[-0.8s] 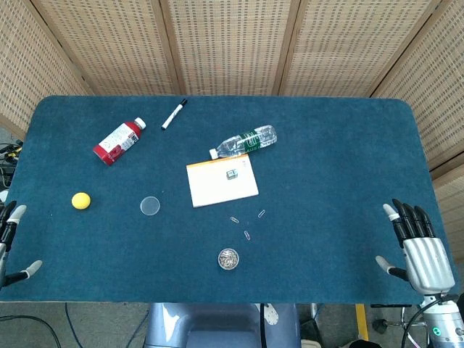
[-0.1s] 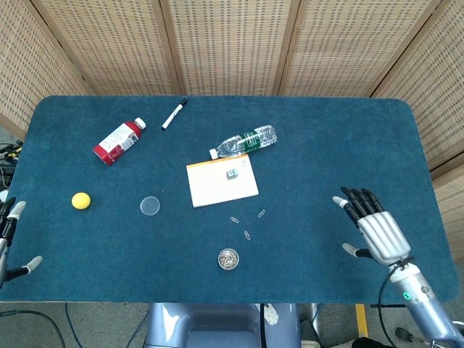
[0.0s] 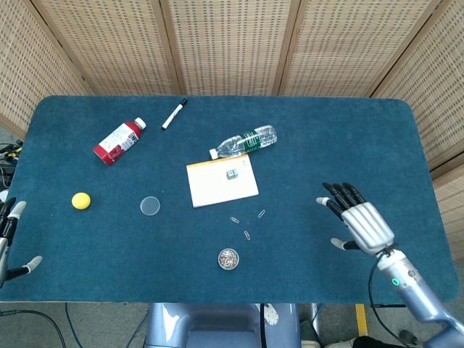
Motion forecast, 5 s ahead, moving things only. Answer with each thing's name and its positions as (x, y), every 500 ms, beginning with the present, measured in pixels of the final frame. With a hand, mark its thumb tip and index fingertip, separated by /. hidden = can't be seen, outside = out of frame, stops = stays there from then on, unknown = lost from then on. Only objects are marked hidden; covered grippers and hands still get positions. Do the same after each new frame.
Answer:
silver paper clip: (262, 213) (262, 213) (262, 213) (262, 213) (262, 213) (262, 213) hidden hidden (255, 223) hidden hidden
left robot hand: (41, 257)/(25, 202) (42, 254)/(27, 199) (43, 253)/(28, 199) (42, 252)/(27, 198) (43, 252)/(27, 197) (43, 252)/(28, 197) (43, 252)/(28, 197) (43, 252)/(28, 197) (44, 252)/(29, 198) (46, 254)/(33, 199) (47, 254)/(35, 199)
right robot hand: (332, 240)/(317, 200) (290, 215)/(280, 200) (274, 217)/(268, 209) (266, 217)/(260, 209) (263, 218)/(258, 211) (263, 218)/(260, 213) (264, 217)/(262, 214) (265, 216)/(264, 214) (257, 224)/(254, 222) (234, 245)/(231, 243) (225, 259)/(222, 256)

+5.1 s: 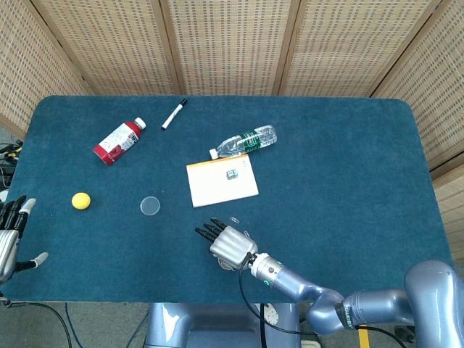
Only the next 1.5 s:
right robot hand: (224, 261)/(221, 258) (225, 261)/(216, 254) (240, 243)/(226, 233) (248, 233)/(233, 220)

